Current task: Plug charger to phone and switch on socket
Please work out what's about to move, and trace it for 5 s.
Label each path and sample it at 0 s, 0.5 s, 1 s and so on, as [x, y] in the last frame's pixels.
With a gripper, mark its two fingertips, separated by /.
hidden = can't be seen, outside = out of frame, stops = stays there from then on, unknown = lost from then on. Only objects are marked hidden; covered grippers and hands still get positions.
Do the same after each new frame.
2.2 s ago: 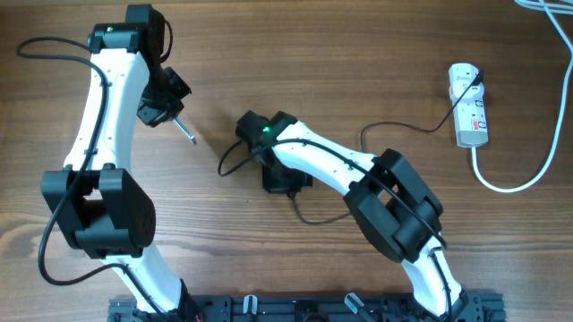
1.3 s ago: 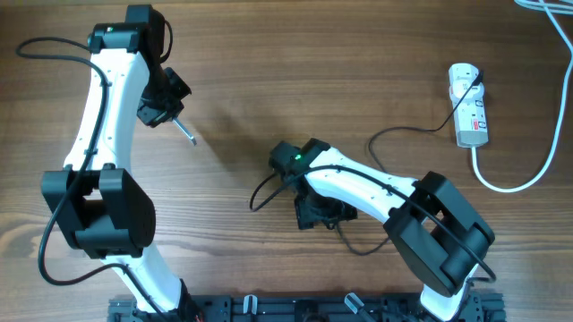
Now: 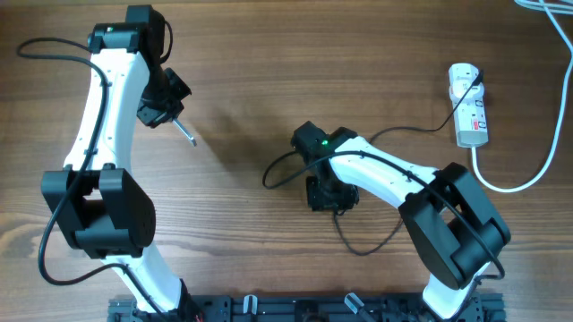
blue-screen smartphone: [178, 124] [178, 124] [178, 124] [178, 124] [178, 124] [178, 124] [178, 124] [198, 121] [247, 114] [296, 107] [297, 107]
black charger cable: [393, 176] [393, 176] [393, 176] [393, 176] [393, 176] [393, 176] [393, 176] [388, 174] [379, 172] [369, 169] [369, 166]
robot's left gripper: [173, 120]/[173, 120] [173, 120]/[173, 120] [173, 121]/[173, 120] [173, 121]/[173, 120] [173, 121]/[173, 120] [173, 121]/[173, 120] [173, 121]/[173, 120] [189, 113]/[189, 112] [263, 99]/[263, 99] [294, 111]/[294, 111] [294, 111]/[294, 110]
robot's right gripper: [322, 209]/[337, 208] [322, 206]/[337, 205] [327, 203]/[338, 202] [329, 203]/[337, 203] [331, 205]/[339, 204] [332, 204]/[337, 204] [332, 203]/[334, 203] [327, 203]/[328, 203] [297, 197]/[298, 197] [291, 188]/[291, 188] [295, 179]/[295, 179]

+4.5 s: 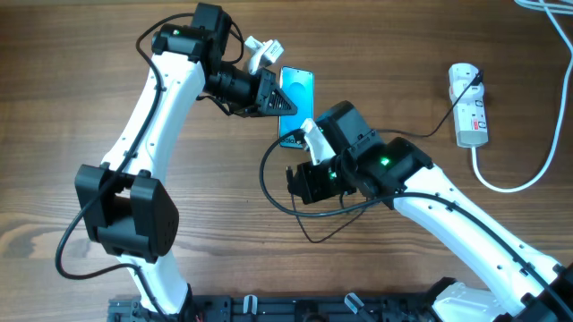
robot's right gripper: [291, 188]/[291, 188] [295, 179]/[295, 179] [297, 172]/[297, 172] [295, 169]/[296, 169] [295, 167]/[296, 167] [295, 167]/[296, 167] [296, 166]/[296, 166] [297, 163]/[298, 163] [296, 162]/[297, 162] [292, 156]/[295, 156] [284, 149]/[304, 147]

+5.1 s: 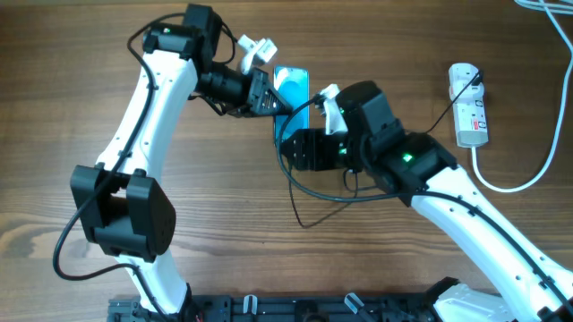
blue-screen smartphone: [291, 106] [294, 117] [297, 129] [300, 140] [297, 141] [295, 144] stops
black charger cable: [366, 161] [367, 165] [367, 170] [368, 174] stops
robot's left gripper: [290, 112]/[290, 111] [289, 117]/[289, 117] [292, 127]/[293, 127] [299, 141]/[299, 141] [295, 140]/[297, 139] [291, 150]/[299, 148] [280, 152]/[303, 148] [237, 150]/[275, 144] [176, 103]/[226, 90] stops
robot's right gripper: [283, 146]/[312, 144] [311, 160]/[353, 164] [313, 164]/[355, 169] [313, 166]/[354, 171] [314, 168]/[355, 173] [314, 169]/[356, 174] [315, 170]/[357, 176] [326, 180]/[370, 183] [435, 106]/[481, 131] [503, 81]/[543, 114] [515, 98]/[550, 130]

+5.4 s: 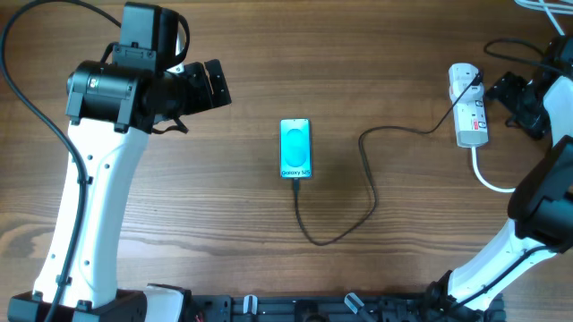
robot's right gripper: [494, 99]/[527, 127] [488, 103]/[520, 129] [485, 102]/[517, 128] [483, 101]/[514, 127] [482, 101]/[513, 127] [481, 104]/[511, 131] [478, 104]/[507, 131] [496, 101]/[524, 135] [476, 88]/[515, 118] [433, 129]/[480, 144] [428, 143]/[474, 159]

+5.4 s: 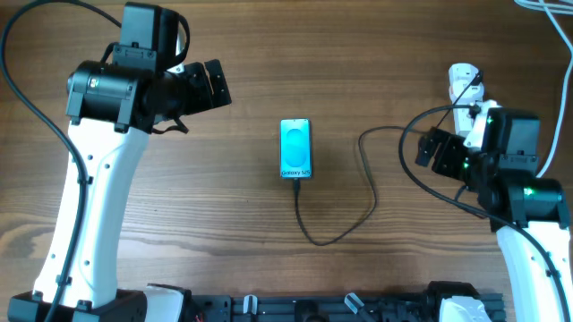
robot's left gripper: [172, 103]/[223, 89] [172, 103]/[223, 89] [172, 103]/[223, 89] [172, 103]/[223, 89] [172, 103]/[223, 89] [172, 103]/[223, 89] [172, 103]/[223, 89] [169, 124]/[221, 110] [156, 157]/[205, 142] [160, 165]/[209, 168] [155, 167]/[202, 169]
robot's right gripper: [420, 138]/[466, 152] [411, 149]/[462, 137] [405, 167]/[457, 151] [416, 163]/[467, 160] stops

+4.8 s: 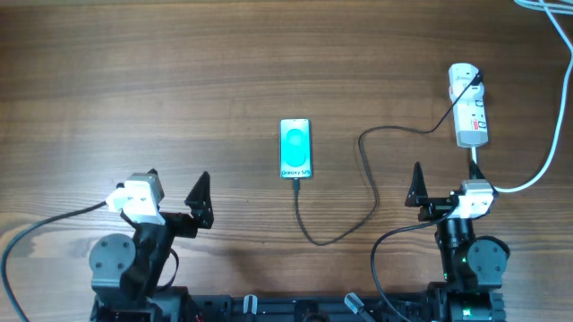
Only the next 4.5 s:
robot's left gripper: [157, 171]/[206, 173] [155, 162]/[201, 165] [156, 161]/[200, 164] [156, 171]/[202, 171] [152, 170]/[201, 172] [145, 172]/[194, 170] stops

